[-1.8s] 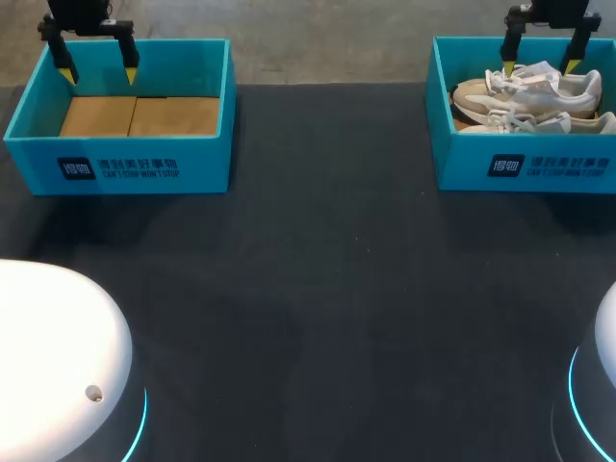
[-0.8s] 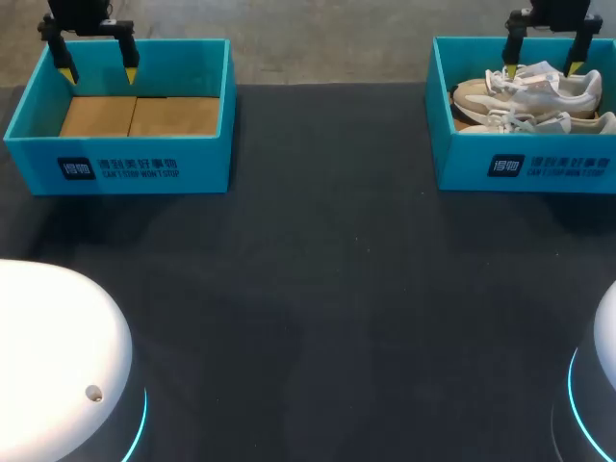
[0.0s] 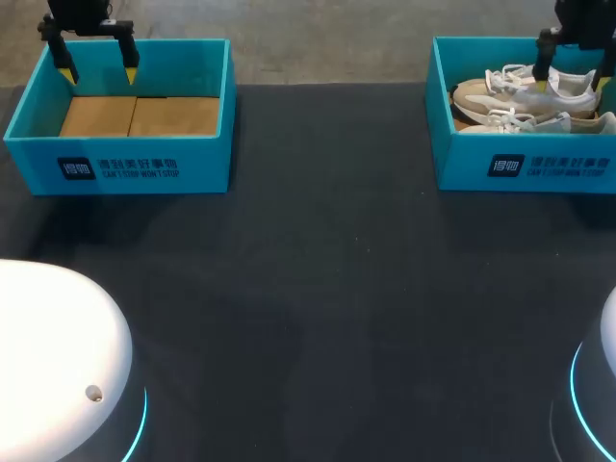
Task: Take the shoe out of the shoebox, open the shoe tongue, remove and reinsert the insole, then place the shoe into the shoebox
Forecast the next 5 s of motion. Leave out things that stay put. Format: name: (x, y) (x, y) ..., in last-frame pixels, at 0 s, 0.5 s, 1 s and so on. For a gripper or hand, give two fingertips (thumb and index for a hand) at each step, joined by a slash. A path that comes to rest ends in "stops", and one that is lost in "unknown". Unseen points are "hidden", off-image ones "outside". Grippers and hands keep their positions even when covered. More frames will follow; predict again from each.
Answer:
robot's right gripper: (543, 93)/(591, 90) (566, 101)/(614, 99) (572, 116)/outside (578, 124)/outside (582, 126)/outside (588, 130)/outside (591, 136)/(614, 136) (597, 142)/(612, 143) (586, 145)/(614, 145) (584, 144)/outside (582, 145)/outside

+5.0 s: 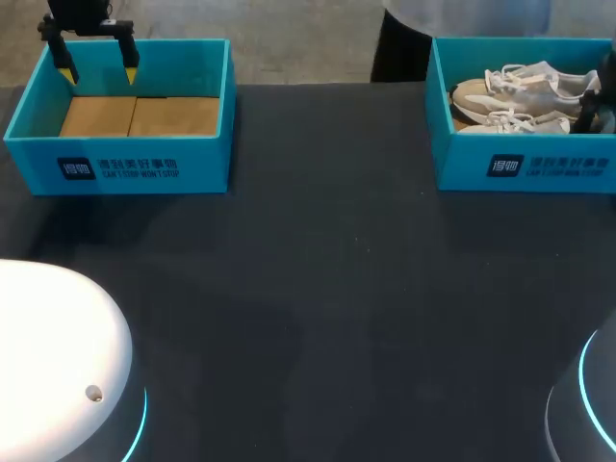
white sneaker: (537, 134) (536, 134) (533, 133) (530, 128) (530, 122) (532, 115) (537, 95) (541, 75) (536, 70) (515, 87) (480, 138)
robot's right gripper: (582, 145)/outside (580, 152)/outside (592, 153)/(601, 154) (592, 141)/(601, 141) (597, 125)/(608, 125) (607, 113)/(614, 113) outside outside outside (609, 82)/outside (579, 144)/(590, 145)

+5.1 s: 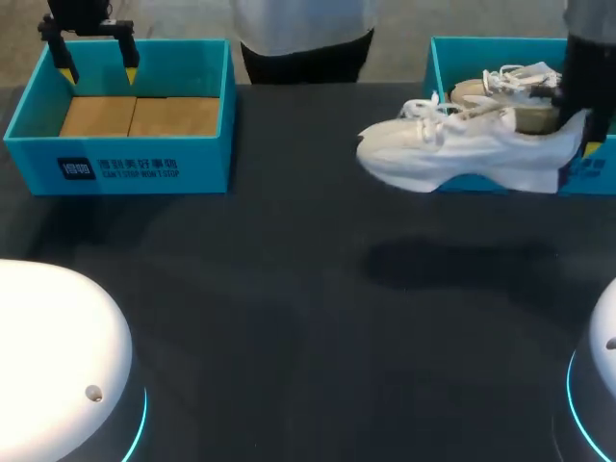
white sneaker: (472, 150) (412, 187) (374, 212) (353, 242) (344, 266) (341, 271) stops
human hand: outside outside (260, 33)/(250, 45) (343, 103)/(319, 122) (347, 130)/(342, 157) outside outside outside outside outside outside
robot's right gripper: (568, 154)/(580, 154) (510, 191)/(520, 192) (465, 219)/(475, 221) (444, 247)/(454, 248) (432, 267)/(441, 268) (423, 275)/(432, 276) (408, 272)/(437, 276) (398, 249)/(450, 256) (409, 223)/(465, 225) (438, 227)/(491, 214) (451, 229)/(497, 217)

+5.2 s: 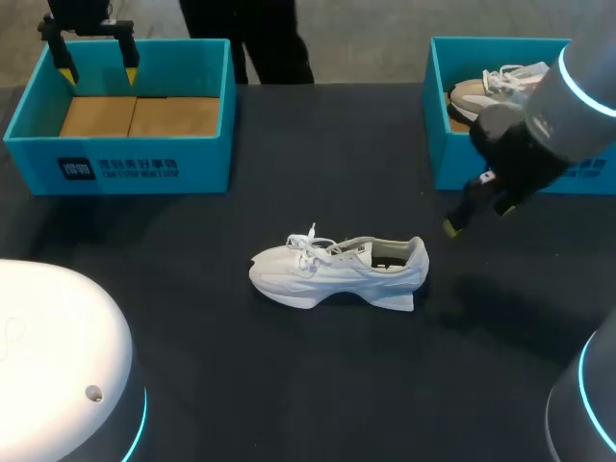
robot's right gripper: (452, 231)/(493, 213) (460, 241)/(483, 208) (471, 246)/(488, 209) (471, 263)/(478, 223) (514, 269)/(512, 229) (507, 275)/(506, 235) (490, 281)/(490, 240) (453, 287)/(456, 248) (425, 295)/(431, 256) (408, 296)/(415, 258) (393, 298)/(400, 261)

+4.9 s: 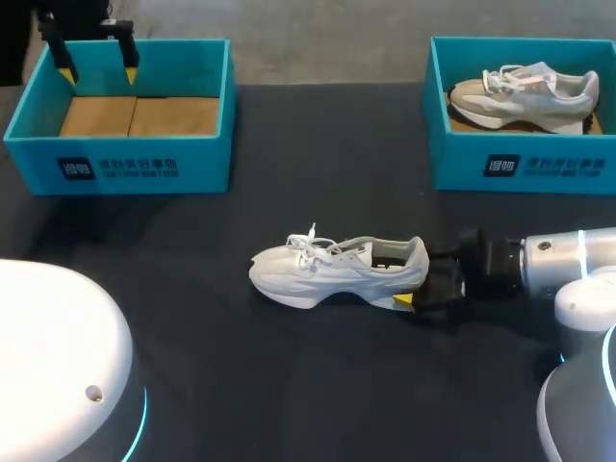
robot's left gripper: (79, 80)/(129, 79) (79, 80)/(129, 79) (79, 80)/(129, 79) (79, 80)/(129, 79) (135, 82)/(187, 80) (201, 112)/(254, 109) (238, 129)/(292, 129) (252, 134)/(306, 133) (307, 172)/(360, 181) (332, 208)/(382, 225) (332, 227)/(380, 248)

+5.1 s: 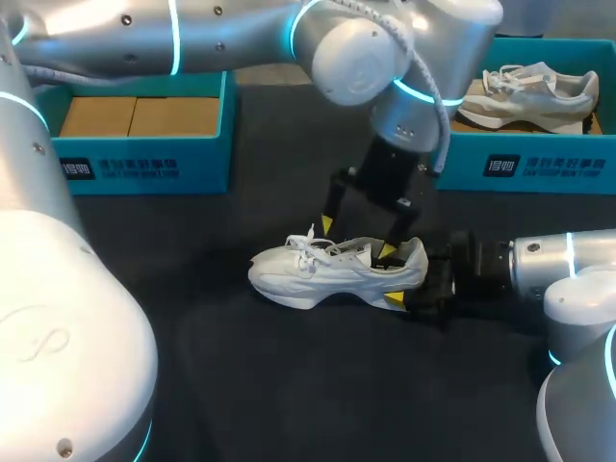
robot's left gripper: (330, 230)/(378, 251) (326, 239)/(371, 261) (320, 240)/(364, 263) (319, 243)/(349, 259) (317, 241)/(339, 251) (319, 239)/(334, 244) (320, 238)/(323, 238) (300, 243)/(303, 243) (282, 248)/(285, 248) (270, 252)/(273, 252) (263, 241)/(288, 228)

